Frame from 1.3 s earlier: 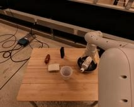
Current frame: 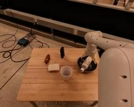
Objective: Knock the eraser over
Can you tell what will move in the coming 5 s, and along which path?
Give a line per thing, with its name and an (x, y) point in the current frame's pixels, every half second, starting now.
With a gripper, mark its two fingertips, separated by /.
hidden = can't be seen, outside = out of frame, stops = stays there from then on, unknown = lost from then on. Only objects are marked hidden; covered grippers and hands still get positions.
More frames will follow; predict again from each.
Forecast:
black rectangular eraser: (62, 53) (62, 53) (62, 53) (62, 53) (62, 53) (62, 53) (62, 53) (62, 53) (62, 53) (59, 53) (56, 54)
robot's right gripper: (82, 60)/(95, 64) (82, 60)/(95, 64) (82, 60)/(95, 64) (82, 60)/(95, 64) (82, 60)/(95, 64) (79, 59)/(91, 62) (73, 57)/(86, 60) (68, 56)/(80, 57) (65, 53)/(77, 54) (61, 53)/(72, 55) (59, 53)/(71, 55)

